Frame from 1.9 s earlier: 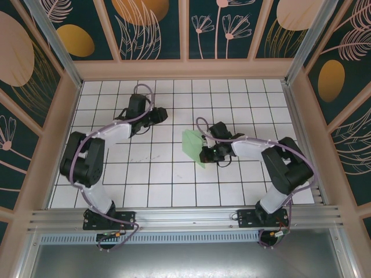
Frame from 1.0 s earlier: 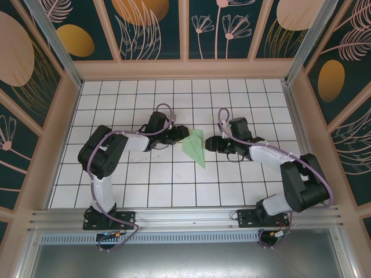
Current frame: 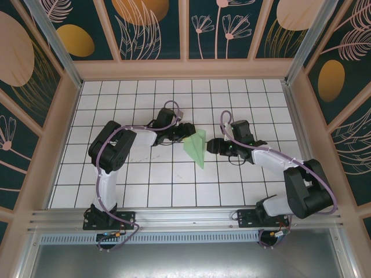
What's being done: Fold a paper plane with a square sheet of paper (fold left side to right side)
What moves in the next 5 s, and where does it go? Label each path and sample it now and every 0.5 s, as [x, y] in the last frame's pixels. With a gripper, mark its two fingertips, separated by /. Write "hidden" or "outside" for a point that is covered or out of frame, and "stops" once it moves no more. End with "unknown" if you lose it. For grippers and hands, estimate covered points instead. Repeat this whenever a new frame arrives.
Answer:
green folded paper: [195, 145] [195, 145] [196, 145] [197, 146] [197, 145] [197, 144] [198, 142] [197, 138] [194, 131] [193, 125] [194, 120]
robot's left gripper: [190, 135]/[196, 131] [187, 132]/[194, 129] [186, 134]/[193, 130] [190, 136]/[197, 132] [193, 135]/[199, 132] [191, 133]/[198, 129] [183, 124]/[191, 121] [170, 108]/[179, 105] [189, 115]/[193, 114] [191, 114]/[192, 113] [191, 111]/[192, 111]
robot's right gripper: [207, 147]/[215, 148] [198, 143]/[204, 144] [203, 143]/[204, 143] [203, 144]/[204, 144] [203, 143]/[203, 143] [203, 141]/[207, 142] [202, 144]/[202, 144] [201, 129]/[202, 129] [197, 128]/[197, 128] [197, 127]/[197, 127] [214, 122]/[221, 121]

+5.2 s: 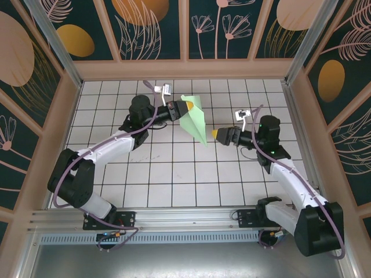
green folded paper: [194, 118] [195, 116] [195, 114] [200, 112] [202, 118] [202, 134] [201, 140] [201, 142] [200, 142] [199, 145] [198, 147]
robot's left gripper: [192, 105]/[192, 105] [192, 100]/[192, 99] [193, 100]/[193, 100] [181, 105]/[188, 105] [136, 103]/[150, 102] [130, 107]/[145, 104] [137, 109]/[151, 106] [156, 118]/[168, 114] [180, 135]/[190, 131] [190, 132]/[194, 131] [189, 134]/[189, 134]
robot's right gripper: [212, 132]/[219, 130] [201, 138]/[204, 137] [202, 130]/[203, 129] [205, 128]/[205, 128] [209, 128]/[209, 127] [208, 144]/[208, 143] [198, 158]/[202, 151] [193, 151]/[206, 143] [217, 129]/[235, 130] [222, 129]/[237, 132] [213, 135]/[226, 137]

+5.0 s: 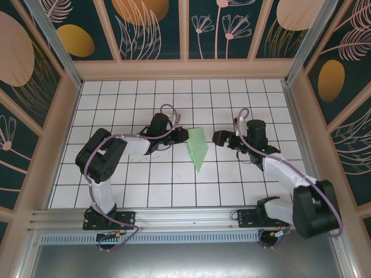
robot's left gripper: [189, 135]/[189, 135] [187, 139]/[187, 139] [188, 140]/[189, 140] [188, 142]/[189, 142] [175, 124]/[185, 128] [191, 153]/[202, 160] [191, 154]/[202, 161] [190, 156]/[200, 163] [193, 159]/[196, 161] [198, 159]/[199, 159] [203, 155]/[204, 156]
robot's right gripper: [213, 135]/[226, 137] [204, 140]/[210, 141] [202, 141]/[205, 141] [204, 144]/[204, 144] [208, 143]/[208, 144] [207, 137]/[207, 137] [206, 140]/[206, 140] [206, 140]/[206, 140] [206, 140]/[206, 141] [215, 121]/[223, 125] [224, 134]/[234, 139]

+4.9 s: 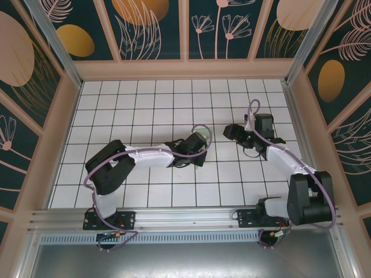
robot's right gripper: [224, 131]/[234, 137] [220, 142]/[229, 146] [216, 140]/[223, 145] [212, 142]/[219, 146] [210, 143]/[216, 147] [210, 143]/[215, 147] [210, 143]/[215, 147] [212, 135]/[219, 141] [210, 131]/[218, 138] [207, 131]/[215, 138] [206, 132]/[215, 138]

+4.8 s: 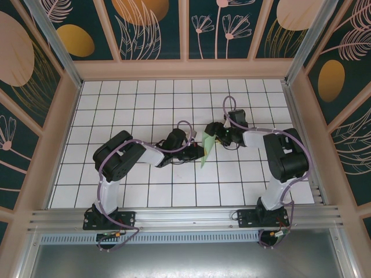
robot's left gripper: [205, 153]/[206, 153] [203, 153]/[203, 153] [202, 152]/[202, 152] [202, 151]/[202, 151] [203, 151]/[203, 151] [206, 150]/[207, 150] [208, 153]/[208, 152] [208, 154]/[208, 154] [205, 152]/[210, 149] [207, 142]/[213, 140] [204, 143]/[209, 141]
robot's right gripper: [206, 131]/[215, 138] [205, 132]/[214, 138] [205, 132]/[214, 138] [205, 132]/[214, 138] [214, 129]/[225, 137] [217, 142]/[226, 148] [213, 142]/[220, 148] stops

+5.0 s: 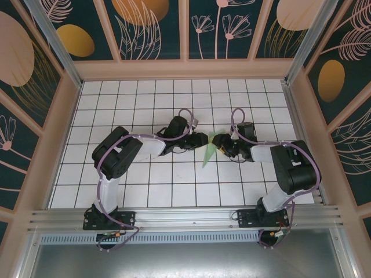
robot's right gripper: [212, 142]/[217, 147] [212, 142]/[217, 147] [211, 141]/[218, 147] [213, 135]/[221, 142] [212, 133]/[221, 140] [212, 133]/[221, 140] [212, 134]/[220, 140] [212, 134]/[220, 140] [218, 131]/[221, 134] [213, 136]/[215, 137] [216, 138]/[217, 139]

